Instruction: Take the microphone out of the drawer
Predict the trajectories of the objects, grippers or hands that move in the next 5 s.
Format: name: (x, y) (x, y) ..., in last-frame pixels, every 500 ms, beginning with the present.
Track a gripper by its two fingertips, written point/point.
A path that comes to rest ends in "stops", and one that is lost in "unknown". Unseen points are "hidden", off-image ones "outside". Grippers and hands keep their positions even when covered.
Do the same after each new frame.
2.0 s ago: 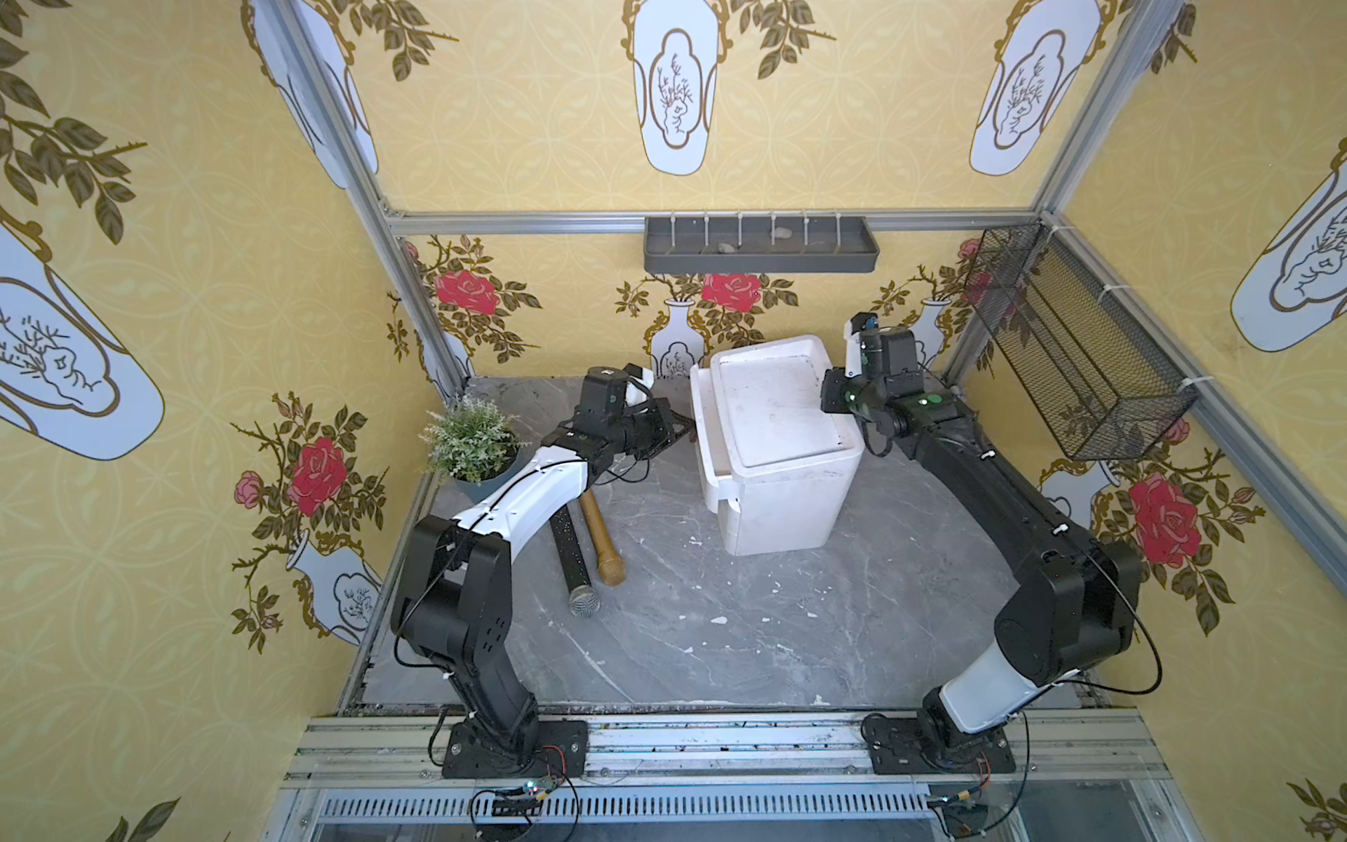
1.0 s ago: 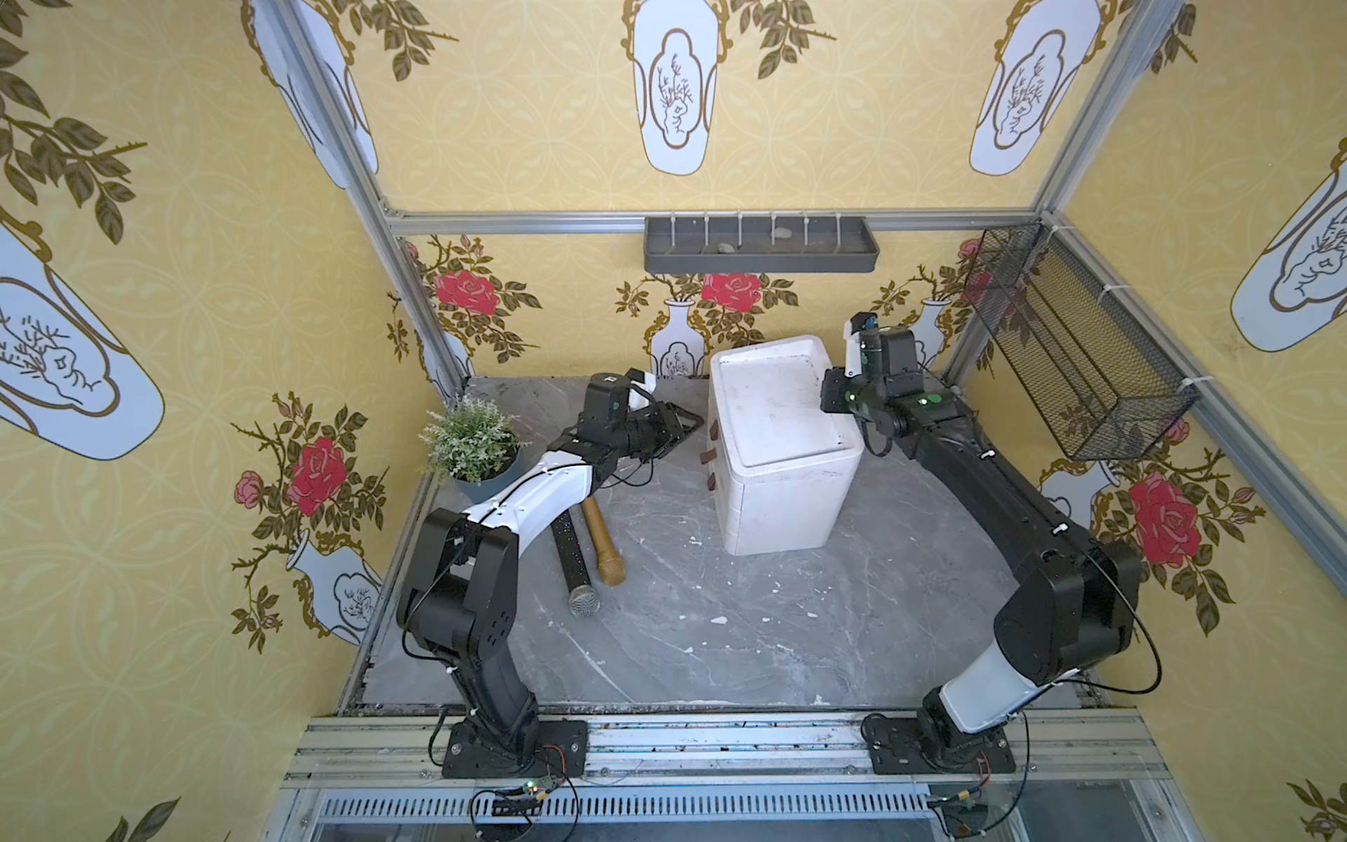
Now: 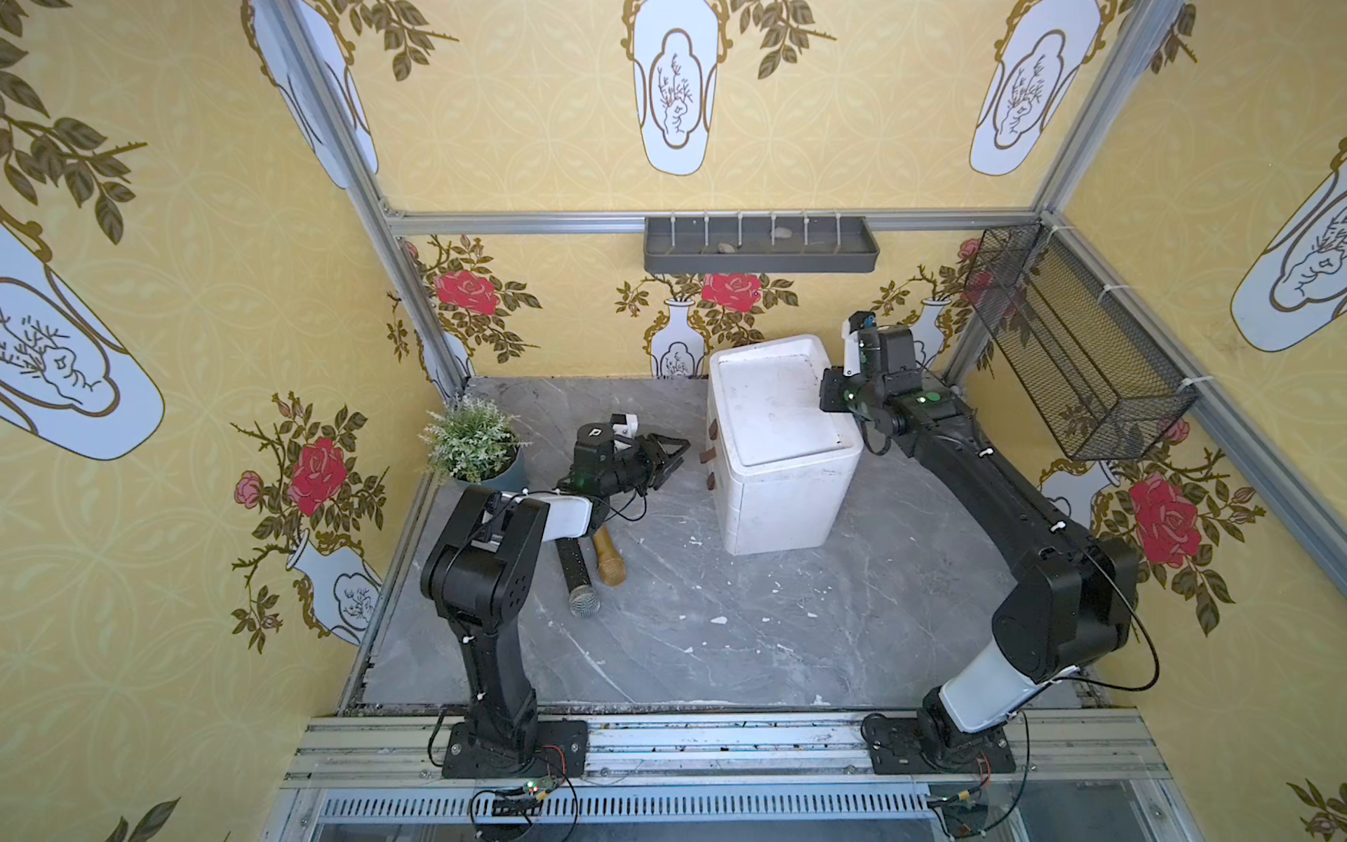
white drawer with brown tab: (772, 453) (772, 453) (772, 453) (772, 453) (769, 453) (753, 454) (729, 458) (712, 461) (701, 463) stops
red glitter microphone: hidden hidden hidden hidden hidden (724, 455) (707, 458) (693, 461) (684, 463) stops
robot's left gripper: (683, 458)/(689, 444) (698, 457)/(701, 442) (705, 455)/(708, 442) (707, 455)/(708, 445) (707, 452)/(707, 450) (688, 455)/(688, 453) (665, 462)/(665, 460) (649, 467)/(649, 466) (636, 465)/(636, 464) (631, 469)/(631, 467) (628, 473)/(628, 462)

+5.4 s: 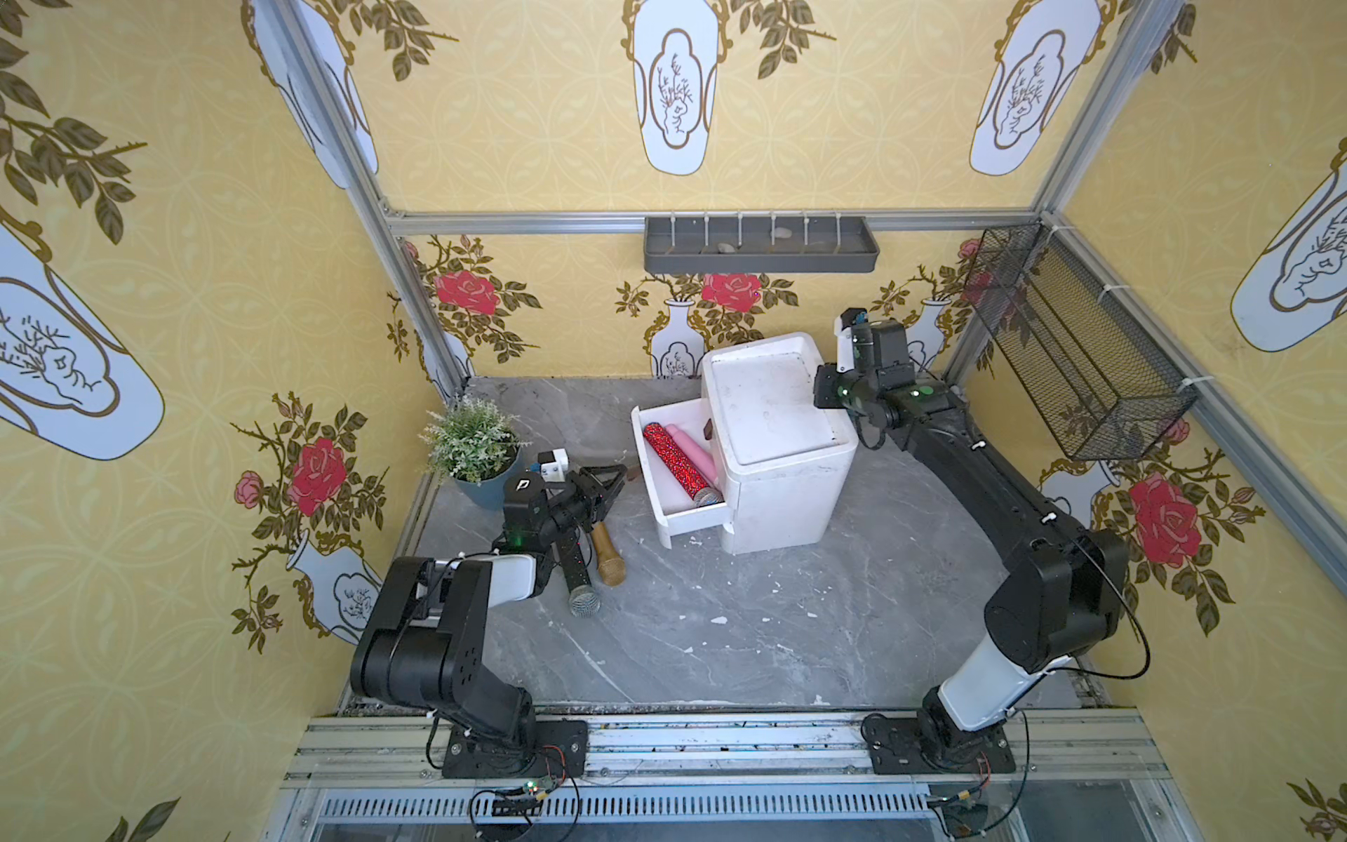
red glitter microphone: (682, 465) (682, 465) (682, 465) (682, 465) (682, 465) (682, 466) (682, 467) (680, 463) (673, 444) (651, 431) (594, 452)
robot's left gripper: (622, 481)/(625, 468) (623, 464)/(635, 450) (648, 448)/(667, 435) (666, 454)/(692, 439) (664, 466)/(689, 451) (665, 475)/(690, 461) (672, 480)/(693, 469) (666, 469)/(685, 459) (657, 454)/(676, 444) (646, 425)/(666, 414) (584, 454)/(605, 444)

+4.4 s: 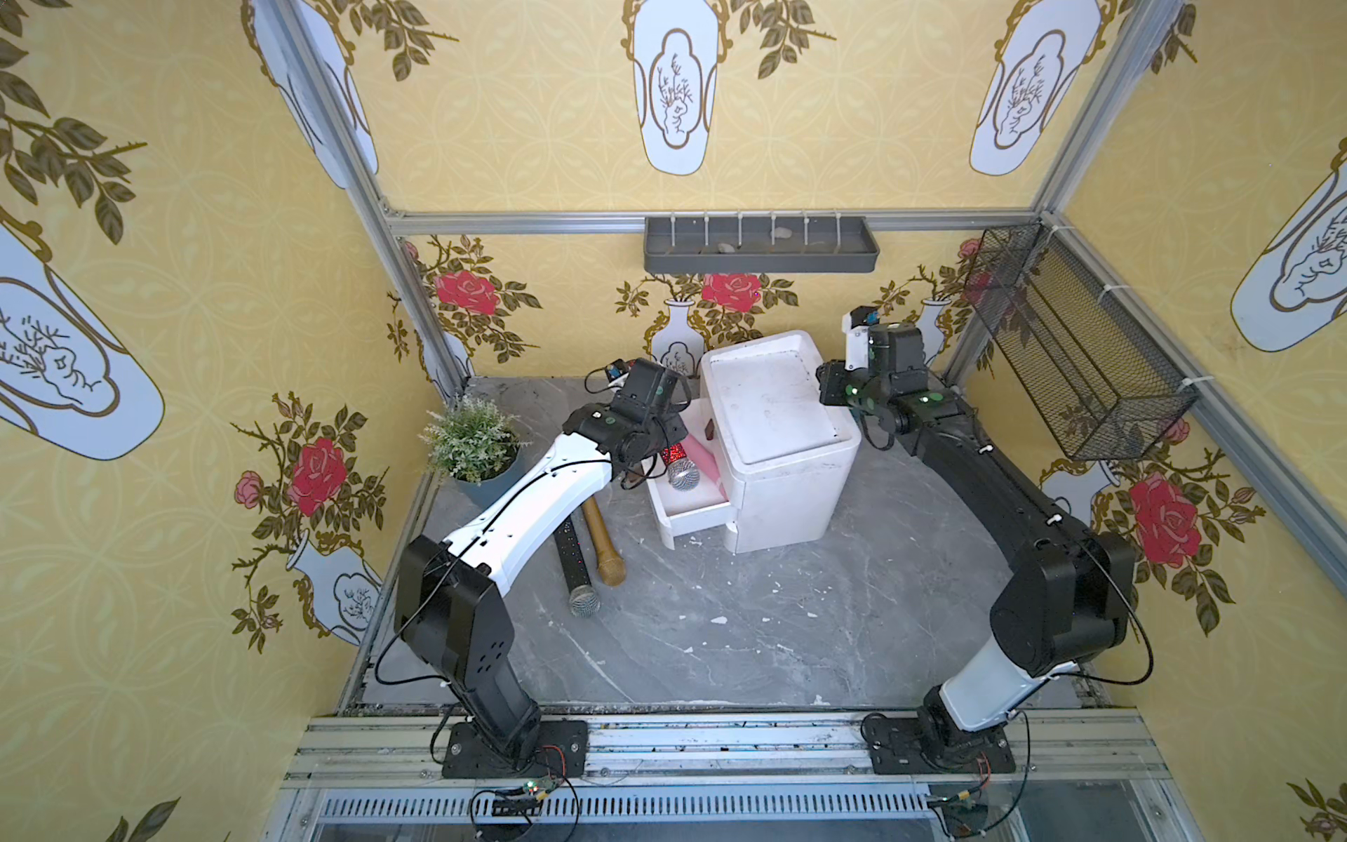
red glitter microphone: (667, 429) (608, 435) (555, 514) (536, 565) (538, 578) stops
robot's left gripper: (652, 433)/(672, 422) (600, 438)/(621, 428) (545, 516)/(566, 505) (527, 572)/(547, 559) (532, 587)/(551, 574) (531, 591)/(553, 576) (526, 582)/(553, 564) (544, 530)/(570, 507) (628, 459)/(652, 439) (675, 440)/(699, 421) (680, 459)/(704, 439)

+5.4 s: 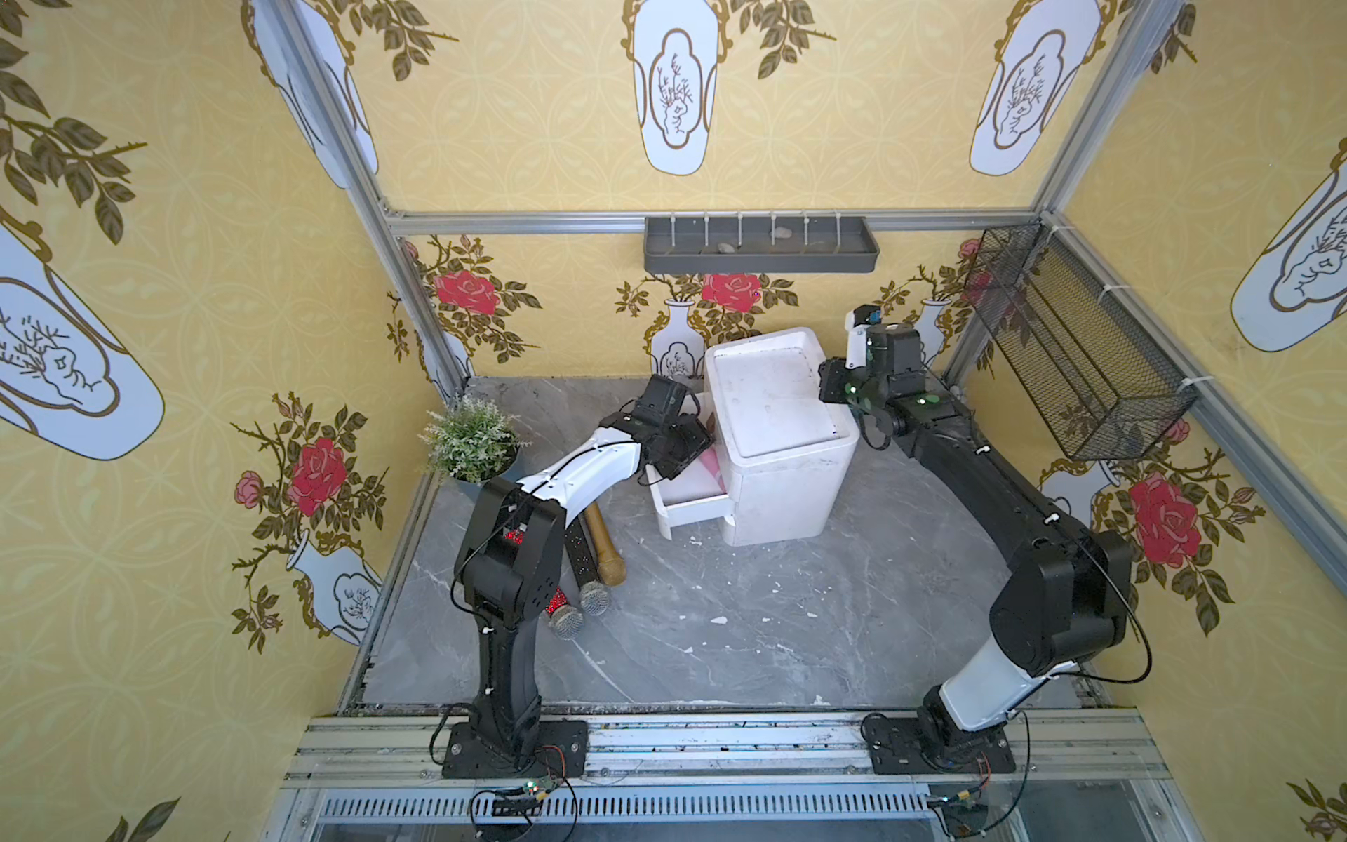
pink microphone: (701, 455) (700, 455) (697, 457) (692, 459) (688, 459) (688, 459) (692, 452) (692, 447) (686, 443) (655, 446) (620, 452)
robot's left gripper: (689, 461)/(711, 440) (685, 466)/(711, 450) (683, 467)/(705, 455) (674, 465)/(700, 458) (676, 466)/(698, 459) (677, 464)/(696, 456) (683, 453)/(701, 445) (684, 445)/(701, 437) (676, 430)/(693, 423) (641, 433)/(659, 425) (609, 440)/(625, 427)

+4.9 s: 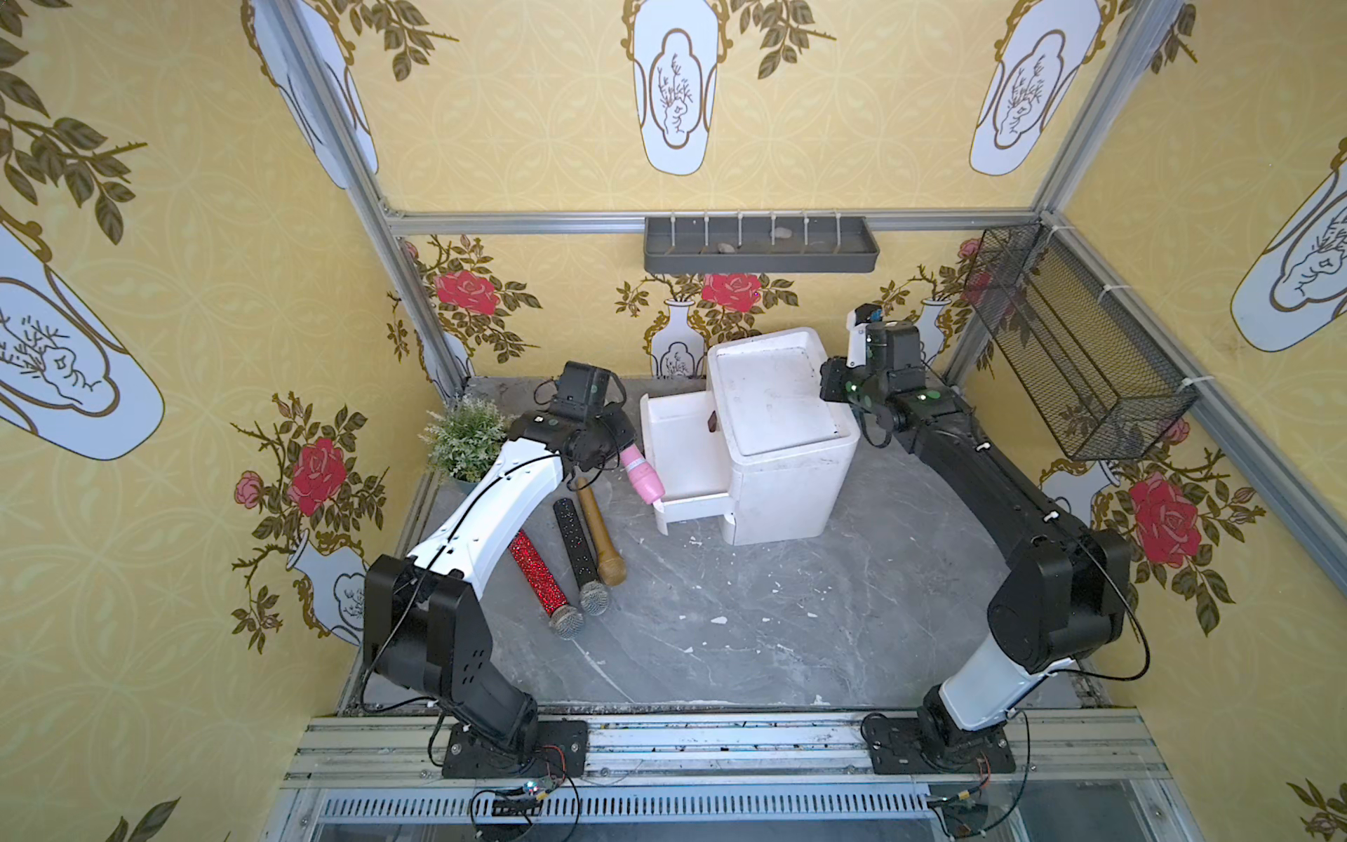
white drawer with brown tab: (701, 455) (701, 455) (701, 455) (701, 455) (701, 455) (701, 455) (701, 453) (701, 450) (709, 449) (726, 448) (761, 442)
pink microphone: (625, 450) (594, 473) (543, 555) (524, 602) stops
robot's left gripper: (614, 442)/(630, 430) (579, 462)/(594, 450) (526, 556)/(543, 541) (507, 599)/(524, 584) (511, 615)/(526, 600) (502, 600)/(525, 577) (545, 544)/(545, 543) (609, 478)/(610, 477) (641, 457)/(641, 456) (673, 458)/(674, 457) (710, 453)/(711, 452)

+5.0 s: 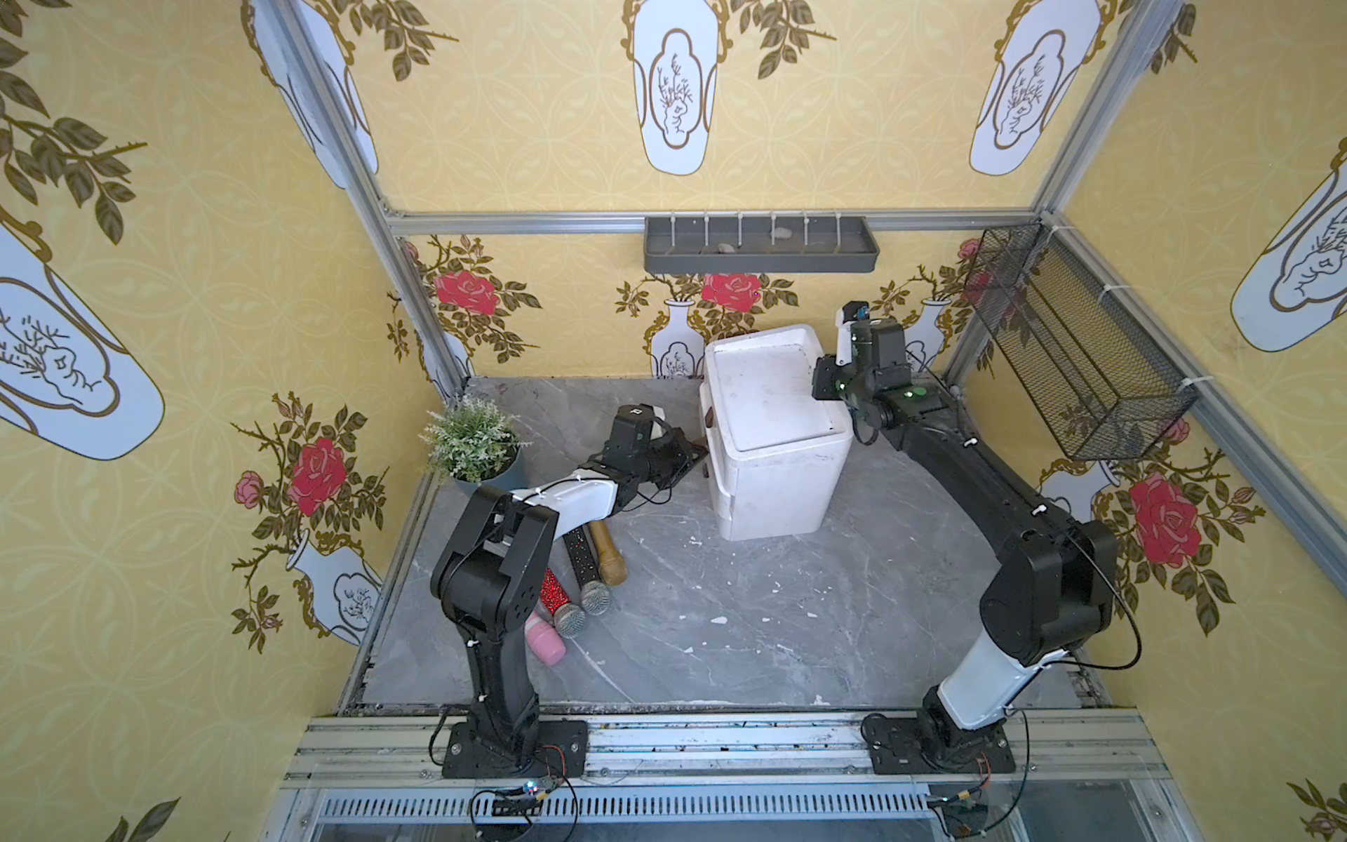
white drawer with brown tab: (760, 442) (783, 440) stops
white drawer with brown tab: (762, 465) (779, 465) (783, 465) (783, 465) (783, 465) (783, 465) (783, 465) (783, 465) (755, 469) (733, 474) (721, 475)
black glitter microphone: hidden hidden hidden hidden hidden hidden hidden hidden (737, 469) (716, 474) (706, 475)
robot's left gripper: (707, 452)/(708, 451) (732, 455)/(732, 454) (707, 479)/(716, 465) (704, 480)/(711, 465) (711, 472)/(716, 455) (718, 474)/(722, 457) (725, 468)/(727, 453) (725, 460)/(725, 458) (700, 466)/(700, 464) (679, 472)/(679, 470) (664, 476)/(664, 474)

